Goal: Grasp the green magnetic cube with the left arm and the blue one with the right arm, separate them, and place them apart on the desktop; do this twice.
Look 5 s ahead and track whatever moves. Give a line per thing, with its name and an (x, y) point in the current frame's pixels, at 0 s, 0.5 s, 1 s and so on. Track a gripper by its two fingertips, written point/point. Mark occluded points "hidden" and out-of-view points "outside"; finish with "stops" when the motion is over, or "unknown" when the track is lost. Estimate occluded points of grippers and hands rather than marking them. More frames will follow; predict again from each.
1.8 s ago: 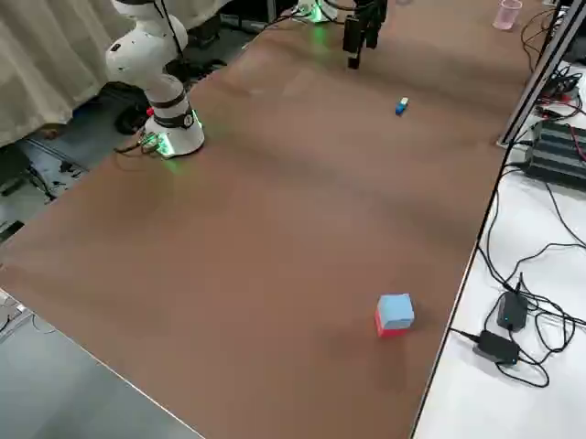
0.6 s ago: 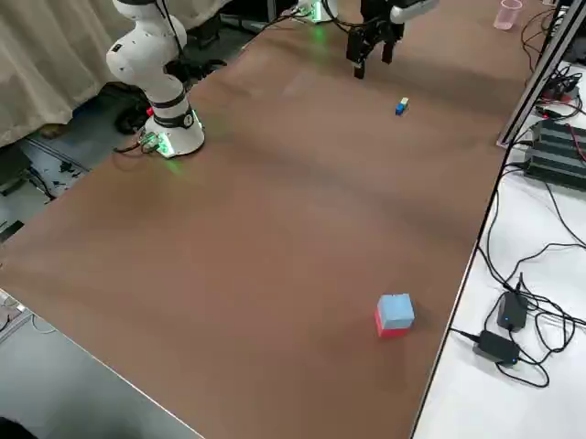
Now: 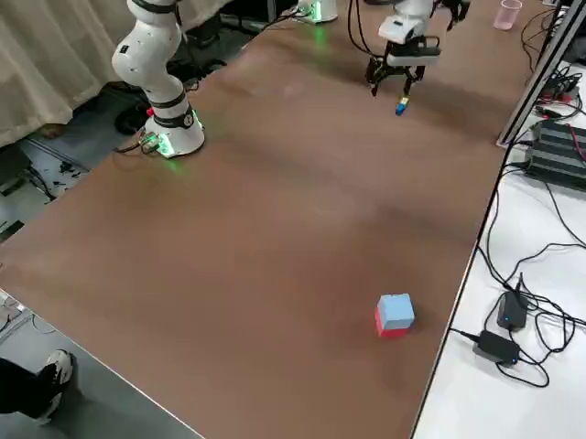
left gripper: (375, 95)/(406, 95) (379, 97)/(407, 98) (384, 98)/(408, 101) (388, 100)/(409, 105) (391, 104)/(407, 108) stops
right gripper: (448, 31)/(461, 20) (433, 54)/(449, 49) (419, 77)/(437, 77) (408, 93)/(426, 96) (403, 98)/(418, 102) (400, 99)/(413, 104) (399, 99)/(409, 102) (400, 99)/(409, 102) (400, 99)/(409, 102) (407, 95)/(415, 98) (418, 89)/(426, 92)

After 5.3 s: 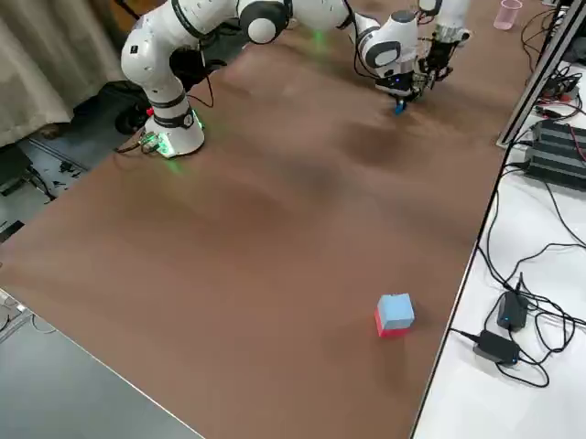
small green cube: (429, 84) (458, 81) (481, 82) (476, 99) (474, 105) stops
right gripper: (425, 85)/(433, 88) (454, 81)/(463, 82) (472, 77)/(484, 77) (445, 74)/(467, 75) (427, 78)/(451, 81) (414, 88)/(434, 91) (401, 99)/(417, 102) (398, 101)/(412, 105) (398, 102)/(409, 105) stops

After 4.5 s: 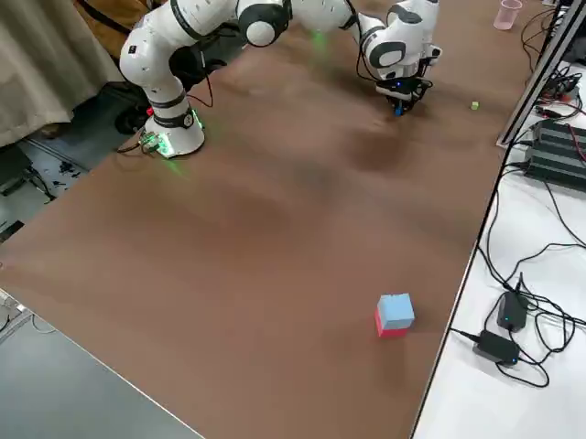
right gripper: (397, 102)/(407, 105) (398, 102)/(407, 105) (398, 102)/(407, 104) (412, 88)/(421, 91) (385, 60)/(395, 63) (363, 38)/(374, 40) outside outside outside outside (406, 83)/(423, 87)

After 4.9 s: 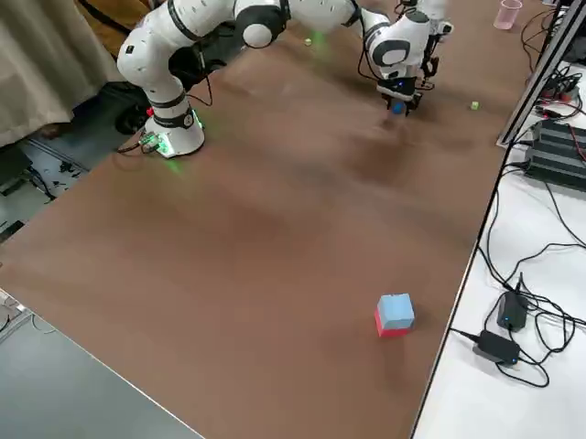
small blue cube: (398, 106) (397, 107) (397, 109) (396, 109) (396, 109) (396, 109) hidden hidden hidden hidden (407, 94)
small blue cube: (396, 110) (396, 111) (395, 111) (395, 112) (395, 112) (395, 112) hidden hidden hidden hidden (406, 98)
left gripper: (388, 110)/(407, 116) (385, 114)/(404, 120) (382, 118)/(402, 124) (382, 119)/(402, 124) (382, 119)/(402, 124) (382, 118)/(402, 123) (381, 112)/(401, 118) (386, 108)/(406, 113) (392, 105)/(410, 110) (396, 103)/(410, 107) (400, 102)/(410, 104)
right gripper: (407, 80)/(424, 85) (401, 91)/(418, 96) (395, 102)/(412, 108) (393, 105)/(409, 110) (393, 106)/(405, 110) (394, 106)/(404, 109) (399, 100)/(409, 103) (402, 96)/(412, 99) stops

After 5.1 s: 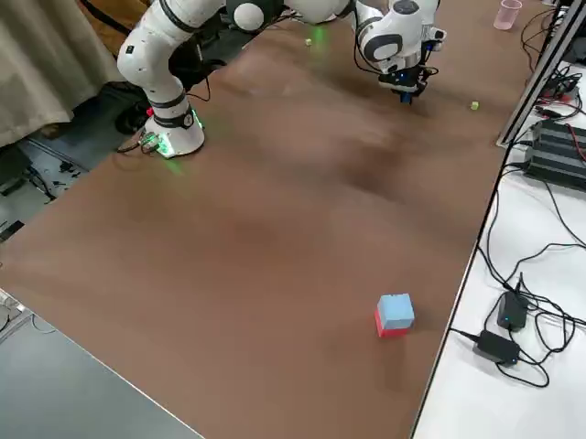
small blue cube: (407, 94) hidden hidden hidden hidden hidden hidden hidden (378, 117) stops
small blue cube: (406, 98) (405, 102) (404, 106) (394, 114) (373, 130) (361, 140) hidden hidden hidden hidden hidden
left gripper: (401, 102)/(410, 103) (400, 105)/(409, 107) (398, 109)/(408, 110) (389, 118)/(399, 119) (368, 135)/(378, 134) (349, 142)/(358, 139) (334, 132)/(341, 128) (319, 123)/(324, 118) (302, 115)/(306, 109) (286, 109)/(291, 103) (290, 104)/(297, 96)
right gripper: (403, 94)/(413, 97) (404, 94)/(414, 97) (405, 93)/(415, 96) (400, 95)/(410, 98) (384, 100)/(395, 103) (383, 90)/(396, 93) (403, 56)/(419, 60) (422, 22)/(442, 26) (434, 2)/(456, 6) outside outside

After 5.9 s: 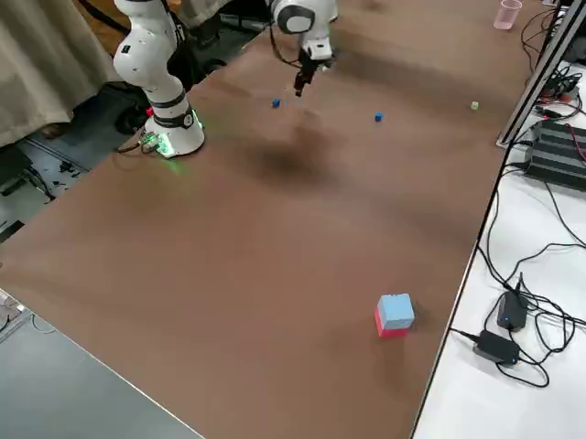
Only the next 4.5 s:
small blue cube: (378, 117) (378, 117) (378, 117) (378, 117) (378, 117) (379, 119) (379, 120) (394, 133) (412, 148) (430, 163)
left gripper: (298, 96)/(308, 84) (339, 102)/(349, 89) (366, 108)/(376, 95) (373, 115)/(380, 103) (376, 123)/(383, 112) (378, 123)/(383, 114) (380, 123)/(384, 117) (395, 134)/(399, 129) (414, 148)/(417, 142) (433, 162)/(436, 155)

